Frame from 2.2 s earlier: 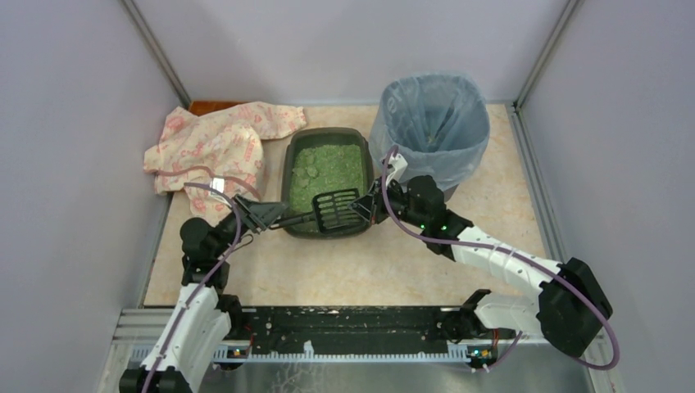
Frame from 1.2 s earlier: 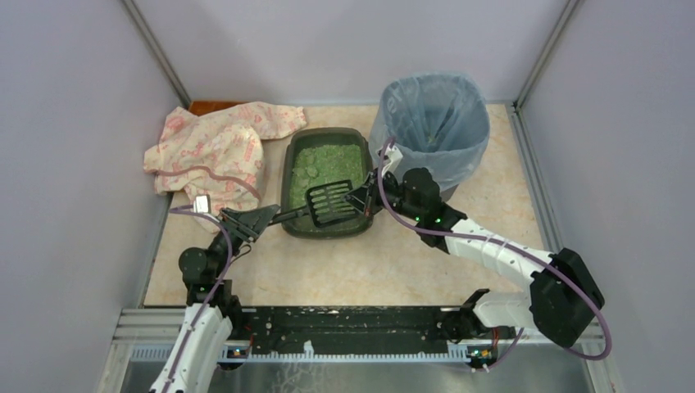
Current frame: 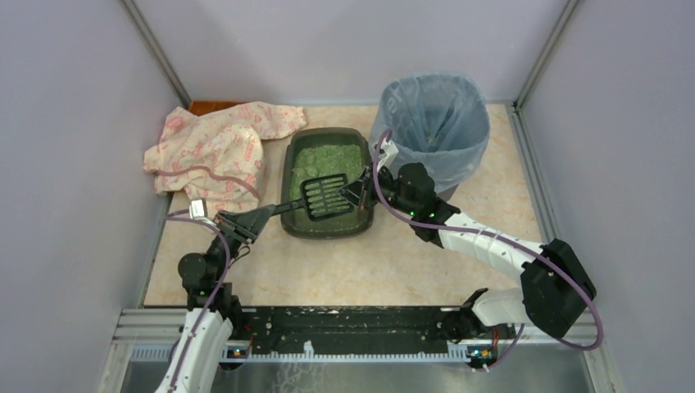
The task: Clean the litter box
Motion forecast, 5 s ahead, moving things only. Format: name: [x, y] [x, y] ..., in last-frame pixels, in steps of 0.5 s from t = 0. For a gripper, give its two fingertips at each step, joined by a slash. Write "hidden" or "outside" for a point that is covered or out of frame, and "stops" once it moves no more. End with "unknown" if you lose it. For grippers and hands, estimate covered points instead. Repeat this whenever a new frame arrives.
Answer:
black slotted litter scoop: [314, 200] [307, 184] [298, 153] [305, 147] hidden hidden [318, 166] [314, 159] [315, 152] [321, 159] [328, 171]
larger green litter clump: [312, 172] [312, 172] [312, 172] [312, 172] hidden hidden [320, 183] [321, 184] [321, 185] [326, 186] [334, 187]
robot's left gripper: [273, 204]/[273, 204] [267, 189]/[268, 188] [266, 148]/[267, 147] [295, 125]/[298, 125] [310, 132]/[314, 133] [310, 145]/[313, 146] [320, 150]/[323, 151] [316, 144]/[319, 144] [309, 136]/[312, 137] [312, 139]/[314, 139] [314, 153]/[317, 153]
robot's right gripper: [336, 190]/[337, 190] [335, 189]/[348, 181] [346, 198]/[360, 189] [348, 201]/[362, 192] [351, 205]/[366, 196] [353, 205]/[368, 196] [356, 204]/[370, 196] [359, 206]/[374, 197] stops

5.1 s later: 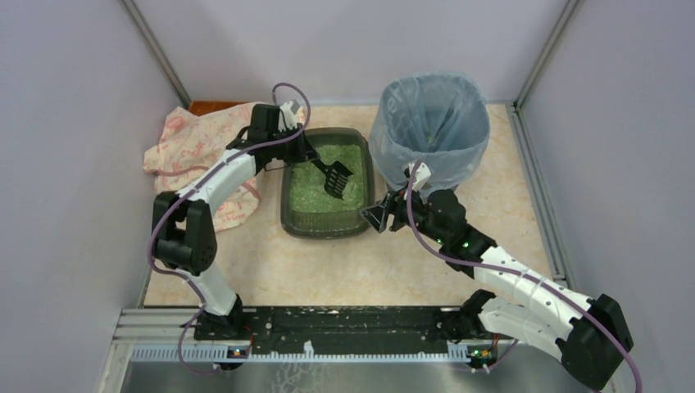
black slotted litter scoop: [330, 175] [330, 185] [325, 191] [322, 191] [313, 176] [311, 169] [309, 171] [311, 181] [316, 189] [318, 191] [310, 184]
larger green litter clump: [336, 188] [347, 194] [344, 198] [343, 196] [336, 177] [333, 167] [329, 170] [329, 181] [334, 189] [336, 189] [328, 183]
robot's left gripper: [318, 158]/[320, 158] [313, 173]/[315, 172] [307, 180]/[308, 179] [296, 180]/[297, 179] [277, 164]/[277, 162] [279, 171]/[279, 169] [273, 172]/[273, 171] [278, 183]/[278, 182] [283, 195]/[283, 193] [280, 192]/[280, 190] [284, 188]/[284, 186]
robot's right gripper: [361, 210]/[375, 202] [361, 210]/[376, 202] [361, 210]/[375, 202] [360, 210]/[374, 202] [360, 211]/[375, 204] [359, 212]/[373, 205] [360, 214]/[375, 206] [364, 214]/[378, 208] [382, 223]/[395, 217] [379, 230]/[393, 225] [380, 230]/[394, 225]

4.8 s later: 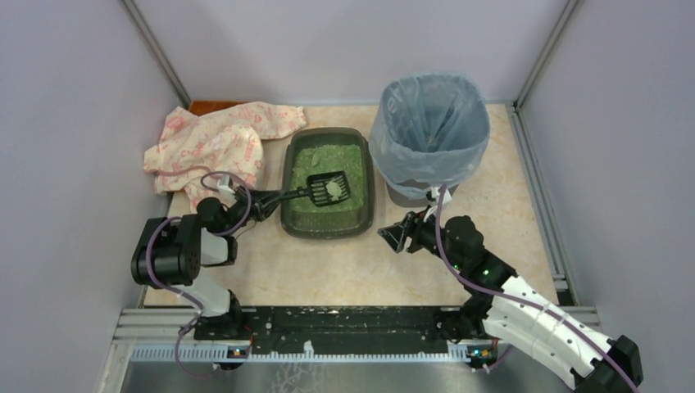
black slotted litter scoop: [316, 190] [308, 179] [308, 169] [308, 134] [335, 84] [394, 80] [410, 103] [391, 86] [364, 93] [320, 147] [304, 174]
larger green litter clump: [333, 189] [326, 178] [326, 169] [326, 135] [356, 89] [412, 88] [427, 115] hidden hidden hidden hidden
robot's left gripper: [286, 193]/[285, 191] [278, 189]/[278, 188] [279, 188]/[279, 187] [265, 135]/[265, 134] [301, 80]/[300, 79] [361, 76]/[361, 75] [385, 96]/[386, 99] [383, 94]/[385, 96] [302, 70]/[303, 69] [280, 139]/[282, 138] [286, 173]/[289, 173]

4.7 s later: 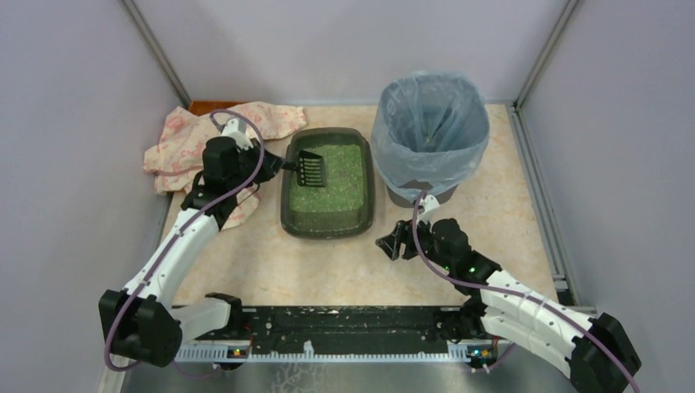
black slotted litter scoop: [303, 168] [304, 178] [304, 176] [306, 174] [319, 177] [332, 186] [330, 196] [320, 192] [313, 171] [311, 175] [311, 177]
smaller green litter clump: [323, 189] [323, 189] [323, 189] [323, 189] [334, 190] [349, 196] [349, 202] [339, 195] [334, 170] [330, 175] [329, 177]
robot's left gripper: [281, 160]/[284, 160] [291, 168]/[294, 168] [298, 160]/[301, 160] [302, 159]/[305, 159] [300, 160]/[302, 160] [317, 176]/[319, 175] [310, 188]/[311, 186] [291, 188]/[291, 186] [280, 170]/[280, 168] [278, 178]/[278, 176] [283, 179]/[283, 178]

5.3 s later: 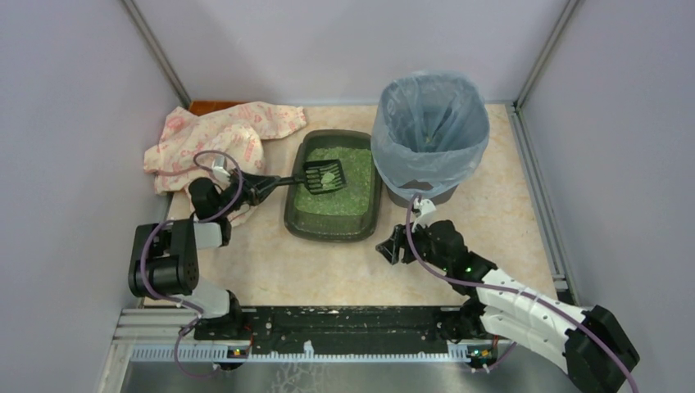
black slotted litter scoop: [312, 177] [311, 180] [315, 180] [313, 173] [315, 114] [348, 91] [396, 95] [420, 102] [393, 83] [340, 87] [318, 124]
smaller green litter clump: [328, 178] [325, 179] [332, 184] [331, 176] [336, 120] [368, 99] [413, 104] hidden hidden hidden hidden
robot's left gripper: [281, 179]/[281, 178] [276, 180]/[276, 178] [281, 180]/[282, 178] [280, 176]/[279, 175] [265, 113]/[265, 111] [333, 85]/[333, 83] [368, 85]/[369, 86] [400, 110]/[402, 113] [375, 97]/[377, 99] [308, 88]/[310, 88] [288, 126]/[290, 127]

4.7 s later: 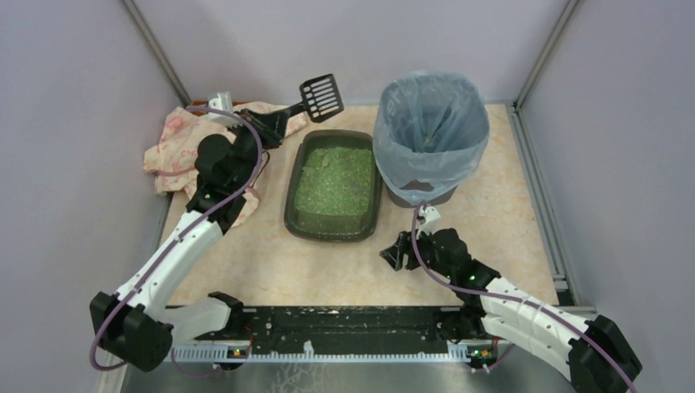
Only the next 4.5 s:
black slotted litter scoop: [314, 100] [321, 145] hidden hidden hidden hidden hidden [320, 155] [320, 159] [320, 165]
robot's left gripper: [286, 109]/[288, 109] [306, 146]/[309, 147] [322, 164]/[325, 166] [333, 155]/[336, 157] [334, 159]/[336, 161] [343, 162]/[345, 165] [344, 154]/[346, 156] [304, 141]/[308, 141] [316, 155]/[319, 154] [306, 154]/[309, 153]

